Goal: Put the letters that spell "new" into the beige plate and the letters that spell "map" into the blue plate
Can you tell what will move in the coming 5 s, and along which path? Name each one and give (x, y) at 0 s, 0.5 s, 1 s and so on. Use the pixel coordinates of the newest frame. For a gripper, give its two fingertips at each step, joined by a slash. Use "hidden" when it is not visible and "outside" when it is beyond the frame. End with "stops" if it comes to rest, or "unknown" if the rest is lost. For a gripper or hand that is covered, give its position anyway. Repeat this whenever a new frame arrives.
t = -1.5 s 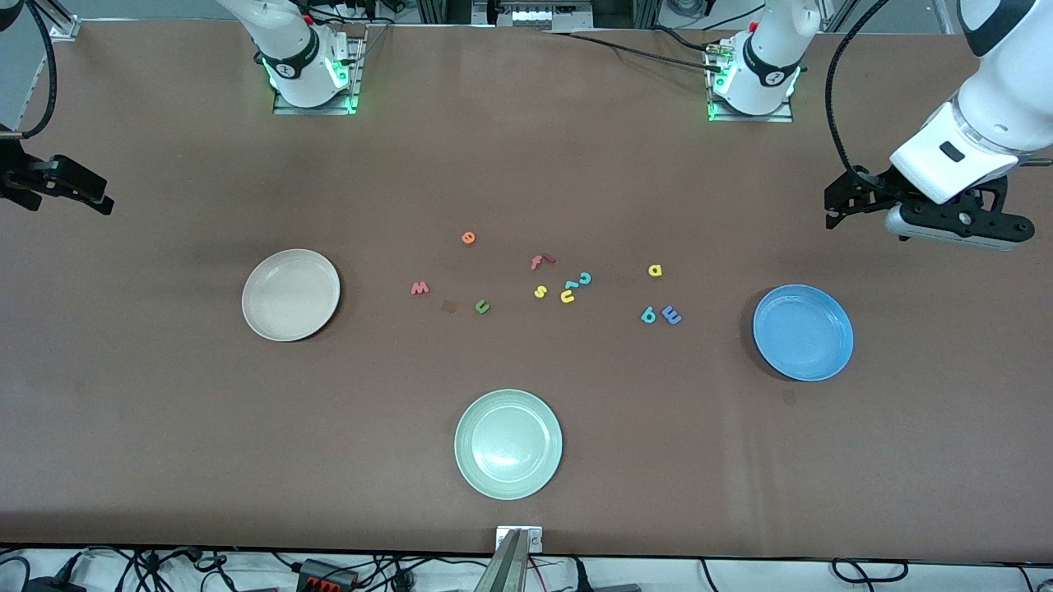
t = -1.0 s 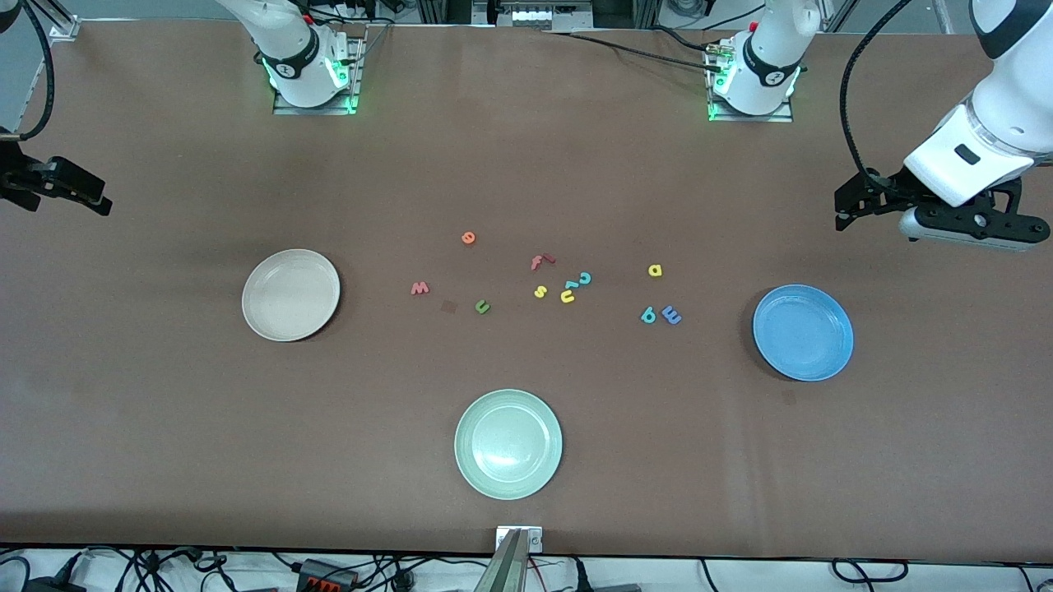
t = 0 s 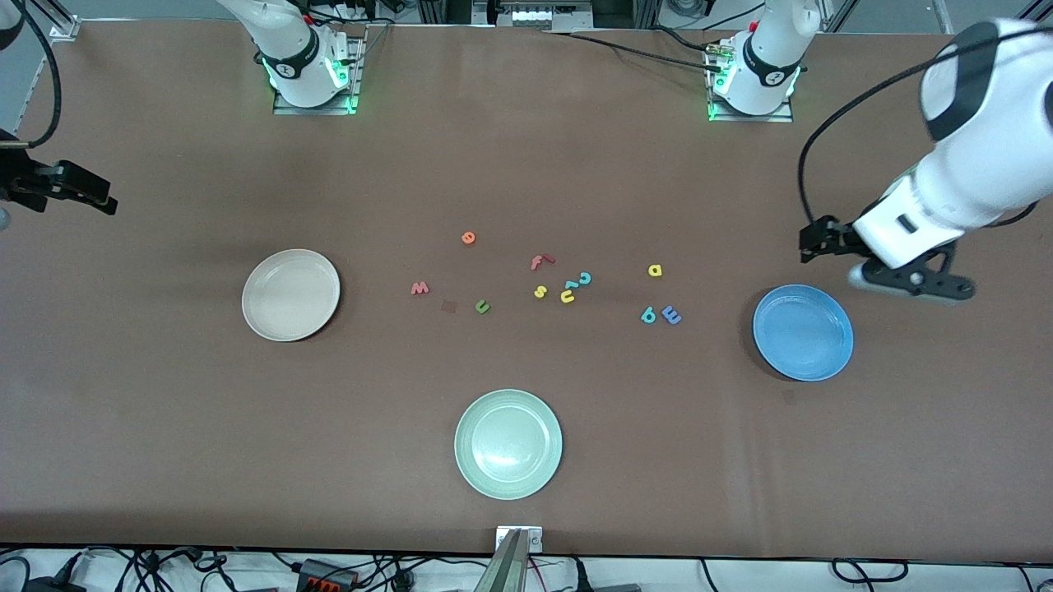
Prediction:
blue letter m: (671, 314) (671, 314) (671, 314) (671, 314) (671, 314) (666, 312) hidden hidden hidden (790, 344) (790, 344)
robot's left gripper: (804, 257)/(864, 268) (709, 304)/(759, 313) (678, 332)/(717, 321) (671, 327)/(693, 313) (670, 324)/(680, 317) (668, 321)/(678, 315) (749, 336)/(762, 333) (789, 346)/(804, 348) (745, 336)/(788, 347) (654, 306)/(696, 325) (642, 311)/(667, 326)
robot's right gripper: (49, 207)/(113, 210) (176, 253)/(232, 246) (296, 280)/(345, 270) (335, 288)/(376, 263) (363, 306)/(379, 263) (396, 303)/(397, 259) (412, 305)/(411, 262) (421, 302)/(417, 261) (419, 302)/(415, 264) (419, 301)/(417, 271) (419, 298)/(417, 277)

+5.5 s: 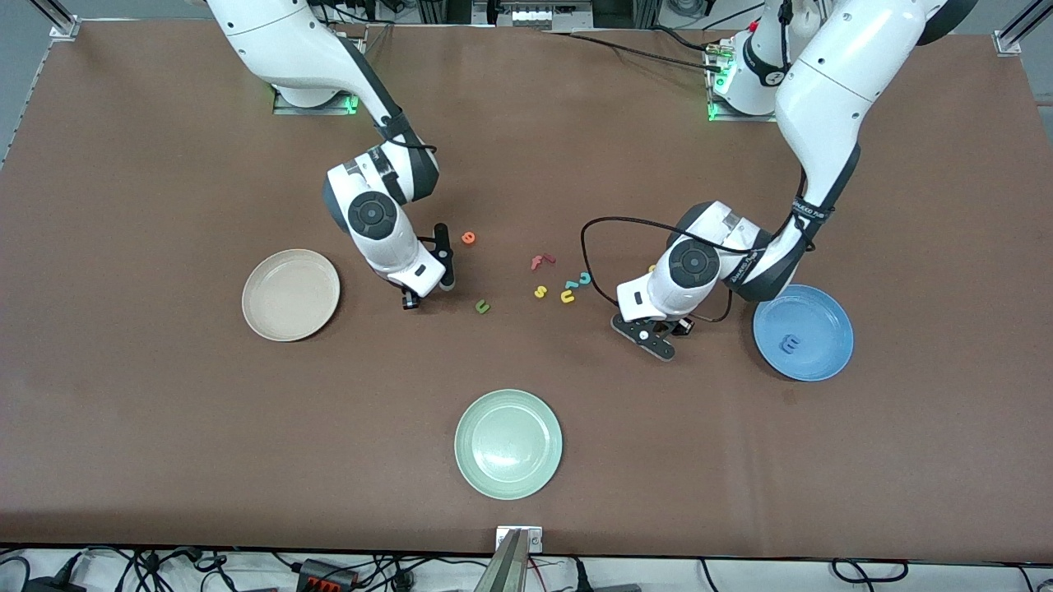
robot's left gripper: (641, 315)/(659, 326) (662, 324)/(673, 330) (766, 327)/(779, 333) (799, 314)/(811, 320) (753, 298)/(790, 318) (677, 275)/(719, 286) (630, 262)/(670, 264) (645, 267)/(667, 269) (656, 272)/(669, 273) (730, 290)/(744, 292) (785, 314)/(799, 317)
robot's right gripper: (414, 298)/(413, 287) (343, 319)/(345, 307) (292, 303)/(295, 291) (278, 311)/(289, 285) (338, 299)/(368, 266) (423, 260)/(457, 236) (452, 244)/(489, 228) (454, 244)/(487, 231) (451, 242)/(482, 231) (459, 240)/(476, 234) (456, 245)/(468, 242)

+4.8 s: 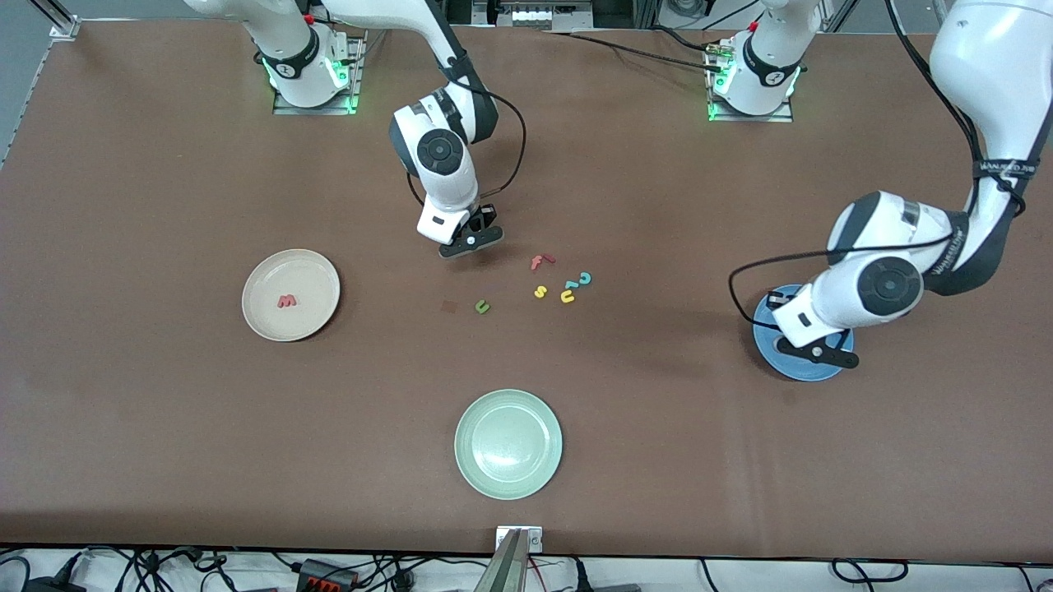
robot's left gripper: (782, 309)/(796, 312) (783, 316)/(808, 324) (799, 312)/(848, 327) (864, 272)/(929, 288) (869, 273)/(934, 285) (857, 259)/(924, 266) (870, 230)/(938, 234) stops
robot's right gripper: (461, 240)/(473, 236) (404, 276)/(417, 275) (311, 276)/(324, 276) (302, 277)/(316, 277) (306, 303)/(349, 298) (398, 323)/(435, 311) (452, 314)/(482, 293) (465, 313)/(489, 292) (470, 317)/(492, 298) (476, 314)/(485, 306) (388, 331)/(399, 324)

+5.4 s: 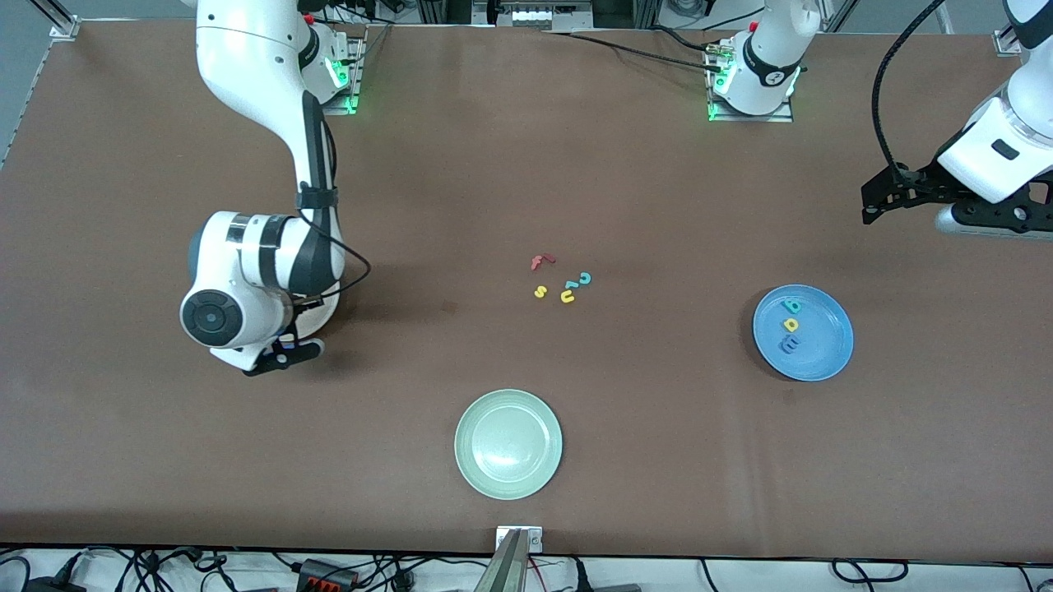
robot's right gripper: (292, 309)/(305, 305) (274, 294)/(286, 291) (263, 299)/(300, 290) (231, 309)/(280, 299) (257, 318)/(305, 313) (235, 300)/(289, 299) (111, 258)/(169, 264) (17, 244)/(80, 251) (36, 228)/(99, 233) (47, 209)/(112, 213) (46, 204)/(111, 209)

